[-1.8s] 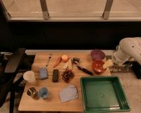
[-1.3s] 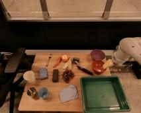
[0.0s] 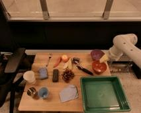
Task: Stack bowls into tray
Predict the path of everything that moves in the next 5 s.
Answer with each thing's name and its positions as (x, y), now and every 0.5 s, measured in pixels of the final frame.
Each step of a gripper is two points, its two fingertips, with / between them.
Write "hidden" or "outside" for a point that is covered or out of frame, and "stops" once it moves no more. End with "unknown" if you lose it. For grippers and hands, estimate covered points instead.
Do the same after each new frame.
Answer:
red bowl: (99, 67) (99, 67) (99, 67) (99, 67) (99, 67) (99, 67) (99, 64) (101, 59) (100, 54) (98, 52) (97, 51)
robot's right gripper: (101, 62)/(115, 60) (99, 64)/(112, 62) (99, 64)/(112, 63) (99, 66)/(111, 66) (98, 71)/(110, 71) (102, 71)/(107, 71) (105, 67)/(106, 67) (107, 60)/(108, 60) (107, 56)/(108, 56) (103, 55)/(104, 55) (102, 54)/(104, 55)

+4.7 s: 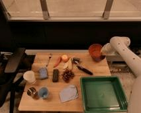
red bowl: (96, 51) (98, 52) (98, 54) (99, 55) stops
robot's right gripper: (102, 54)/(102, 54) (102, 54)/(106, 56) (100, 53)/(111, 59) (100, 53)/(111, 59) (100, 53)/(111, 59) (99, 55)/(109, 62) (99, 58)/(108, 65) (97, 60)/(107, 65) (96, 57)/(106, 62) (96, 55)/(105, 61) (97, 56)/(104, 62)

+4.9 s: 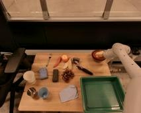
red bowl: (99, 56) (97, 55) (98, 54) (99, 54) (102, 55) (109, 61) (110, 65) (111, 67) (112, 69) (114, 78) (113, 87)
purple bowl: (99, 56) (97, 56) (98, 55) (99, 55) (102, 56) (108, 62) (108, 67) (109, 68) (111, 70) (113, 79) (112, 88)
robot's right gripper: (97, 56)/(105, 62) (99, 58)/(103, 61) (101, 59)/(102, 60) (102, 58)/(103, 59) (108, 58)/(110, 59) (116, 63)/(118, 64) (116, 67)/(119, 68) (116, 67)/(118, 68) (119, 71)/(121, 72) (122, 79)/(125, 80) (119, 86)/(122, 86)

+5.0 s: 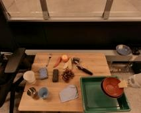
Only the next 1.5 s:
red bowl: (113, 87) (110, 88) (110, 89) (112, 90)
purple bowl: (112, 88) (110, 89) (109, 90) (111, 90)
robot's right gripper: (119, 86)/(122, 86) (113, 86)/(122, 86) (111, 85)/(122, 85) (114, 81)/(126, 81)

